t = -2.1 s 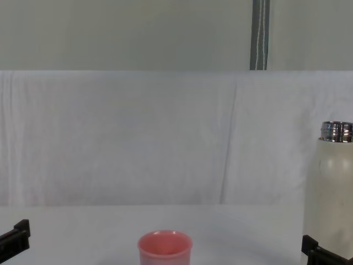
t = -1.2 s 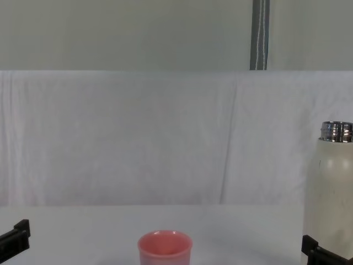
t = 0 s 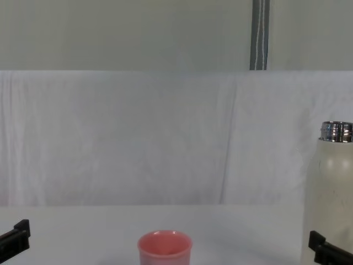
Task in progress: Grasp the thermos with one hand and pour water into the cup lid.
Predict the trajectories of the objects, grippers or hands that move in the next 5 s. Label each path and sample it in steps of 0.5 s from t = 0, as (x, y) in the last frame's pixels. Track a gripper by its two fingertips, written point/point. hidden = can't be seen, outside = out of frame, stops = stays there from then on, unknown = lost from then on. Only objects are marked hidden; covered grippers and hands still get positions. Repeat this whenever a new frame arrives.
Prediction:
cream thermos with steel neck: (333, 205) (333, 205) (333, 205) (333, 205) (333, 205) (333, 205) (333, 205) (333, 205) (333, 200) (326, 175) (313, 162)
right gripper: (313, 239)/(352, 226) (320, 229)/(352, 217) (319, 220)/(352, 208) (317, 213)/(352, 201) (314, 210)/(352, 199) (311, 208)/(352, 196) (306, 203)/(352, 192) (306, 203)/(350, 192) (305, 197)/(348, 186) (298, 172)/(341, 157) (285, 165)/(325, 141)

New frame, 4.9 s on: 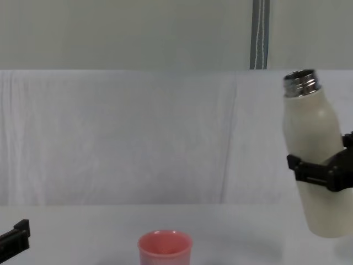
cream thermos with steel neck: (319, 160) (288, 169) (256, 179) (243, 203) (243, 209) (244, 207) (243, 205) (243, 200) (243, 194) (243, 190) (244, 187)
right gripper: (291, 161)/(332, 140) (262, 180)/(296, 145) (234, 199)/(259, 149) (226, 226)/(241, 171) (229, 234)/(239, 177) (233, 234)/(238, 179) (234, 233)/(235, 176) (234, 229)/(233, 172) (236, 223)/(233, 166) (237, 219)/(232, 161) (238, 216)/(233, 159)

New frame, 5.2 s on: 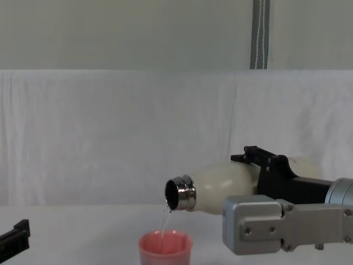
cream thermos with steel neck: (244, 186) (246, 184) (246, 183) (247, 183) (249, 184) (252, 178) (256, 170) (260, 163) (264, 157) (277, 152) (298, 152)
right gripper: (238, 215)/(233, 158) (240, 213)/(235, 157) (240, 212)/(236, 156) (241, 211)/(237, 155) (239, 210)/(240, 154) (238, 202)/(247, 148) (237, 192)/(254, 140) (236, 182)/(262, 132) (236, 171)/(269, 128) (248, 162)/(286, 127) (269, 157)/(311, 131)

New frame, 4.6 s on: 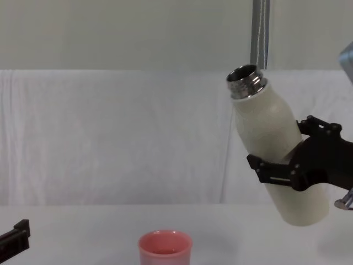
cream thermos with steel neck: (280, 151) (303, 152) (328, 157) (344, 171) (346, 182) (346, 191) (347, 199) (349, 205) (349, 207) stops
right gripper: (250, 161)/(290, 126) (273, 156)/(316, 132) (298, 157)/(343, 142) (316, 167)/(352, 157) (318, 178)/(352, 168) (318, 188)/(352, 178) (319, 198)/(352, 188) (321, 205)/(352, 194) (321, 208)/(352, 198) stops

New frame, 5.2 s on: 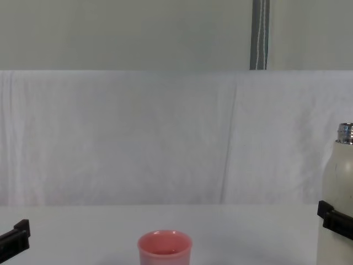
right gripper: (322, 208)/(352, 198) (320, 207)/(352, 197) (324, 208)/(352, 198) (327, 210)/(352, 199) (330, 211)/(352, 200) (328, 213)/(352, 201) (328, 215)/(352, 204) (334, 219)/(352, 207) (340, 222)/(352, 211) (346, 231)/(352, 219) (335, 241)/(352, 228)

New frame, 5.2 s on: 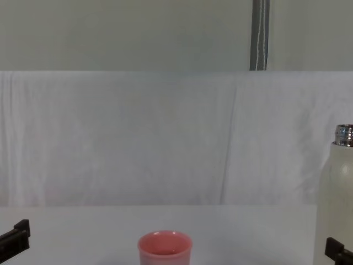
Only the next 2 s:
right gripper: (329, 246)/(352, 232) (317, 253)/(352, 239) (301, 258)/(347, 245) (291, 261)/(341, 248) (289, 261)/(339, 248)

